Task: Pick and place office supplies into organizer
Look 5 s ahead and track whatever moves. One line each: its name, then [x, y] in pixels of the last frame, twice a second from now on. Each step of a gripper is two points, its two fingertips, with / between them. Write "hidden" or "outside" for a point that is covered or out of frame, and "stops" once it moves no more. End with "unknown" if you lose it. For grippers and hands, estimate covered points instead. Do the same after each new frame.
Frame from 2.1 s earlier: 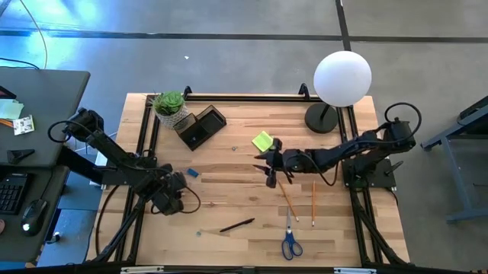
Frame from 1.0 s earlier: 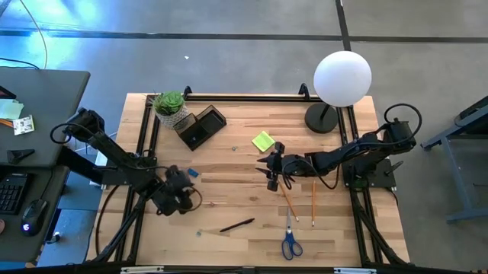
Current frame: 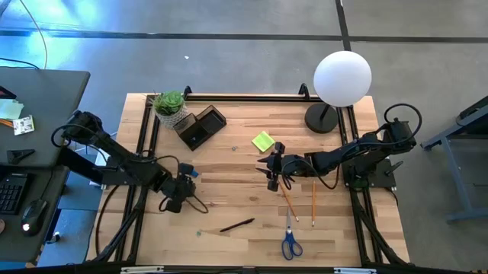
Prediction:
robot's left gripper: [194, 188]/[192, 193] [194, 188]/[192, 193] [193, 188]/[191, 193] [192, 190]/[191, 193] [193, 187]/[191, 191] [191, 188]/[191, 189] [194, 185]/[191, 194] [193, 187]/[191, 193] [192, 188]/[191, 191] [193, 187]/[192, 190] [197, 172]/[197, 174]

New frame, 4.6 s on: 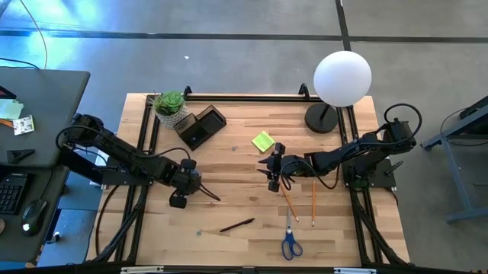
robot's left gripper: [193, 186]/[193, 189] [199, 164]/[199, 166] [197, 135]/[198, 137] [195, 134]/[197, 137] [195, 134]/[199, 143] [210, 157]/[212, 164] [208, 180]/[208, 185] [203, 188]/[203, 193] [202, 193]/[202, 197] [214, 217]/[213, 222] [238, 225]/[238, 229]
robot's right gripper: [257, 169]/[258, 163] [257, 169]/[258, 163] [257, 169]/[258, 163] [257, 169]/[258, 163] [257, 169]/[258, 163] [255, 170]/[257, 164] [268, 171]/[269, 164] [238, 179]/[237, 172] [234, 197]/[232, 191] [254, 214]/[253, 207] [277, 208]/[277, 201]

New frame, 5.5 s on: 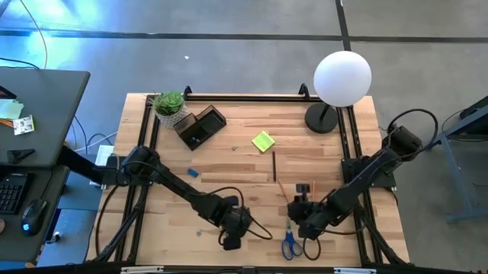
black pen: hidden hidden hidden hidden hidden [226, 174] [203, 144] [189, 125] [187, 118] stops
robot's left gripper: [240, 223]/[240, 232] [238, 221]/[239, 228] [237, 222]/[237, 223] [239, 221]/[239, 222] [240, 204]/[240, 205] [228, 173]/[228, 175] [206, 138]/[207, 139] [192, 117]/[193, 118] [190, 112]/[192, 113] [192, 112]/[193, 113] [183, 108]/[185, 109]
robot's right gripper: [287, 213]/[287, 206] [289, 213]/[289, 206] [288, 212]/[288, 205] [289, 212]/[288, 205] [290, 211]/[291, 204] [290, 209]/[291, 202] [284, 198]/[286, 191] [277, 179]/[281, 173] [277, 178]/[280, 172] [277, 183]/[278, 176] [283, 183]/[284, 176]

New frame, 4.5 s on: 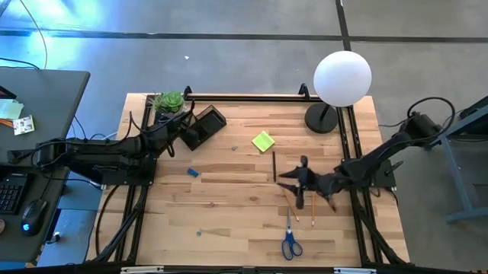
robot's left gripper: [192, 112]/[193, 113] [183, 108]/[185, 109] [186, 113]/[187, 114] [186, 114]/[191, 117] [205, 128]/[209, 133] [206, 170]/[207, 173] [203, 178]/[204, 179] [205, 178]/[206, 179] [205, 177]/[206, 178] [206, 178]/[206, 179] [204, 166]/[205, 167]
robot's right gripper: [277, 183]/[278, 176] [283, 183]/[284, 176] [283, 184]/[284, 177] [283, 185]/[284, 178] [283, 184]/[284, 178] [269, 189]/[269, 182] [249, 165]/[250, 158] [235, 156]/[235, 150] [235, 152]/[234, 147] [235, 152]/[234, 146] [231, 149]/[230, 143]

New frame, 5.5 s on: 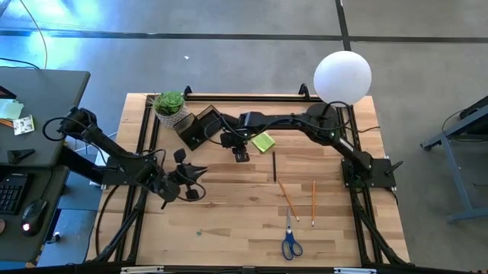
robot's left gripper: [207, 168]/[208, 170] [206, 168]/[206, 170] [206, 168]/[206, 170] [206, 168]/[206, 170] [201, 165]/[202, 166] [200, 164]/[201, 166] [194, 159]/[194, 161] [195, 160]/[195, 162] [194, 159]/[194, 161] [185, 144]/[185, 146] [185, 145]/[185, 146]
robot's right gripper: [233, 152]/[232, 146] [234, 150]/[232, 145] [235, 152]/[233, 147] [234, 150]/[233, 148] [210, 142]/[210, 139] [195, 127]/[195, 124] [194, 130]/[195, 126] [195, 130]/[196, 123] [192, 162]/[193, 155] [190, 173]/[193, 164] [192, 176]/[195, 166]

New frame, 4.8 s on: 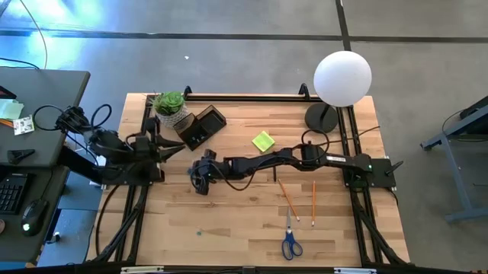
robot's left gripper: [185, 145]/[185, 146] [186, 146]/[187, 148] [187, 147]/[187, 148] [186, 147]/[187, 149] [186, 148]/[187, 150] [186, 148]/[187, 150] [186, 148]/[186, 150] [186, 148]/[186, 150] [186, 148]/[187, 150] [187, 152]/[187, 153] [187, 158]/[187, 160]
robot's right gripper: [191, 176]/[194, 166] [192, 177]/[195, 169] [193, 175]/[194, 173] [193, 159]/[193, 155] [198, 140]/[198, 137] [199, 136]/[199, 129] [200, 148]/[200, 141] [204, 155]/[204, 151] [204, 185]/[203, 181] [208, 202]/[207, 197] [211, 206]/[208, 202]

